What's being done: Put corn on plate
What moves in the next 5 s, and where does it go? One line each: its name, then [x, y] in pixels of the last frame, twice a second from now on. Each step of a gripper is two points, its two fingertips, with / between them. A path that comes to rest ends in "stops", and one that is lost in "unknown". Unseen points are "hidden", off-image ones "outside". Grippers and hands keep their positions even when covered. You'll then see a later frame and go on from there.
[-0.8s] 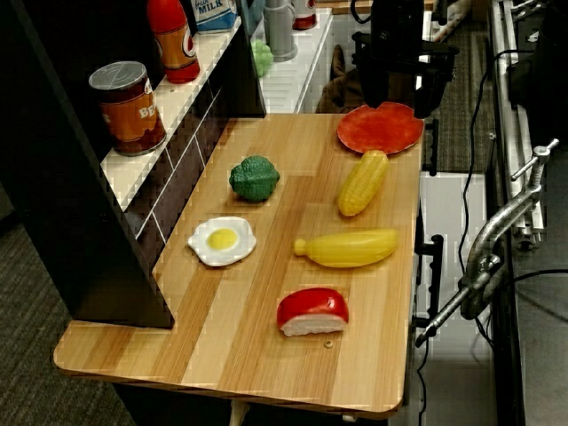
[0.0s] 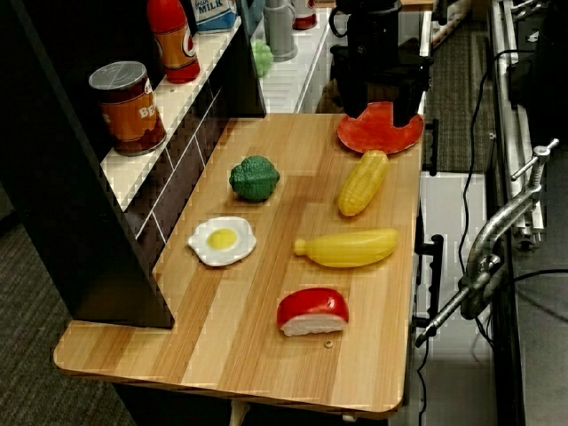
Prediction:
yellow corn cob: [363, 183] [355, 185] [347, 187] [341, 189] [343, 189] [344, 189] [344, 189] [345, 183] [350, 156] [355, 129] [394, 115]
black robot gripper: [353, 116]/[400, 125] [359, 142]/[407, 151] [365, 168]/[414, 178] [367, 186]/[417, 195] [357, 170]/[408, 176] [347, 153]/[399, 157] [334, 167]/[385, 167] [323, 180]/[373, 177] [329, 160]/[375, 158] [335, 141]/[377, 140] [373, 128]/[414, 130]

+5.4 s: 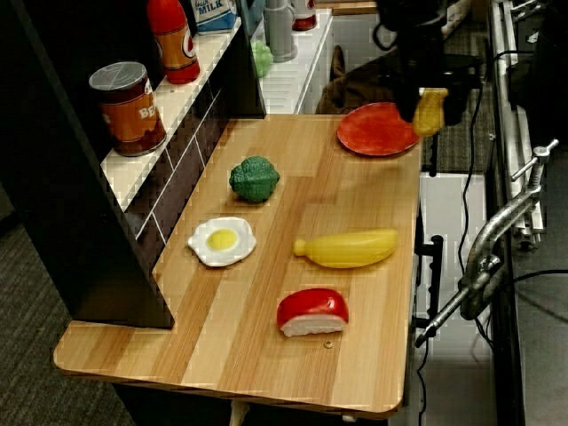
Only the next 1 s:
yellow corn cob: [431, 106] [415, 96] [406, 90]
black robot gripper: [409, 120]/[450, 124] [395, 108]/[433, 112] [387, 100]/[423, 105]

